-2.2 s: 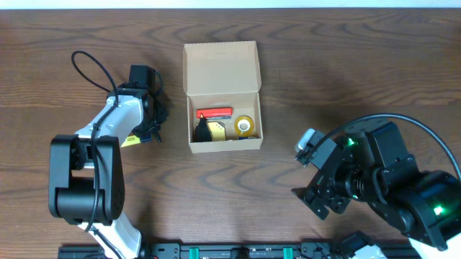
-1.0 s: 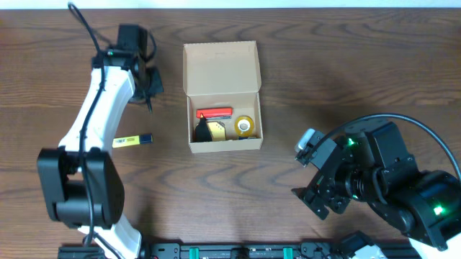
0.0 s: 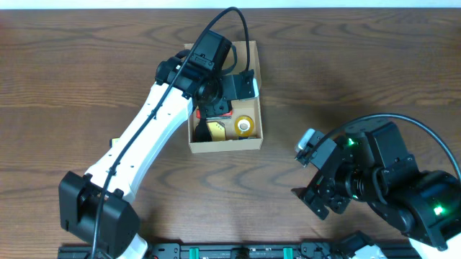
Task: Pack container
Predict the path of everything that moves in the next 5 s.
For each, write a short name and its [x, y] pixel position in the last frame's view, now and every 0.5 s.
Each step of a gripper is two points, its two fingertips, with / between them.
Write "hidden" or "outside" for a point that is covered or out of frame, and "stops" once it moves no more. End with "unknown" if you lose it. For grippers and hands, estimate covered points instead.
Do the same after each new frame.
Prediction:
robot's left gripper: [224, 98]/[224, 99] [224, 98]/[224, 99] [224, 101]/[224, 102] [220, 110]/[220, 111] [221, 109]/[220, 110] [220, 106]/[220, 113] [220, 105]/[220, 114] [199, 92]/[202, 103] [165, 110]/[172, 113] [123, 107]/[133, 102] [123, 142]/[135, 125]

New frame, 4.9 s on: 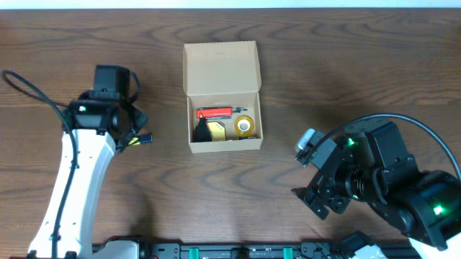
yellow highlighter with blue cap: [133, 140] [133, 140] [133, 140] [133, 140] [133, 140] [132, 146] [131, 149] [138, 125] [186, 66] [208, 101] [222, 126]
robot's left gripper: [121, 136]/[133, 123] [125, 156]/[132, 133] [130, 160]/[133, 136] [129, 151]/[131, 126] [131, 148]/[133, 125] [133, 155]/[134, 141] [133, 156]/[133, 153] [127, 123]/[129, 120] [201, 77]/[205, 79] [223, 113]/[223, 117] [224, 127]/[224, 130]

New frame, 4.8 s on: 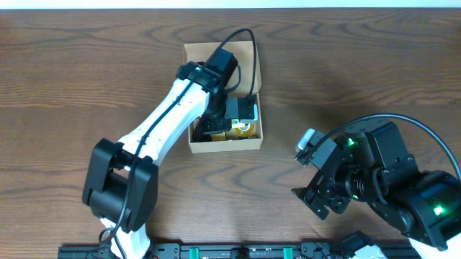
robot's left gripper: [224, 124]/[224, 128] [219, 128]/[219, 132] [217, 125]/[216, 138] [227, 99]/[227, 100] [192, 66]/[192, 67] [134, 57]/[135, 58] [143, 61]/[143, 61] [156, 58]/[156, 58] [167, 57]/[167, 56] [179, 66]/[180, 65] [192, 66]/[192, 66]
robot's right gripper: [294, 191]/[319, 154] [294, 191]/[319, 154] [293, 191]/[319, 154] [293, 191]/[319, 154] [293, 191]/[319, 154] [293, 191]/[319, 154] [290, 183]/[315, 146] [271, 111]/[271, 111] [284, 58]/[284, 58] [274, 70]/[274, 70] [254, 72]/[254, 72]

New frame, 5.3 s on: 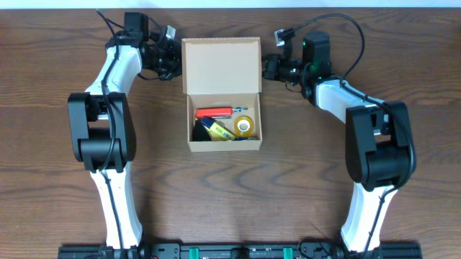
cardboard box with hinged lid: [223, 94] [223, 101] [223, 115] [223, 119] [224, 123] stops
robot's left gripper: [196, 65]/[196, 65] [196, 57]/[197, 56] [189, 67]/[190, 67] [191, 102]/[192, 102] [188, 120]/[188, 120] [190, 134]/[191, 134] [190, 132]/[190, 132] [170, 127]/[171, 127] [175, 185]/[176, 186] [164, 178]/[194, 197] [161, 179]/[192, 198]
robot's right gripper: [249, 63]/[249, 63] [248, 58]/[248, 58] [245, 72]/[245, 72] [254, 117]/[254, 117] [258, 126]/[258, 126] [258, 137]/[258, 137] [259, 135]/[259, 135] [285, 119]/[285, 119] [308, 172]/[308, 172] [291, 179]/[326, 170] [291, 179]/[326, 170]

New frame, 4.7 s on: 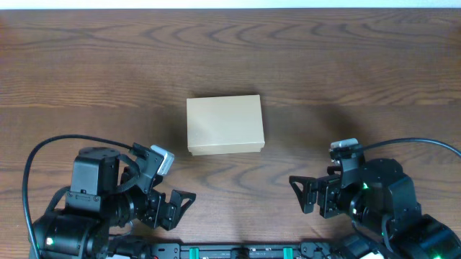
robot's left gripper: [164, 178]/[194, 197] [150, 163]/[185, 182] [127, 156]/[166, 167] [128, 160]/[164, 166] stops
robot's right gripper: [291, 179]/[326, 170] [291, 179]/[326, 170] [291, 179]/[326, 171] [291, 180]/[326, 171] [291, 180]/[326, 171] [291, 180]/[326, 171] [291, 180]/[326, 171] [289, 169]/[323, 155] [293, 179]/[326, 165] stops

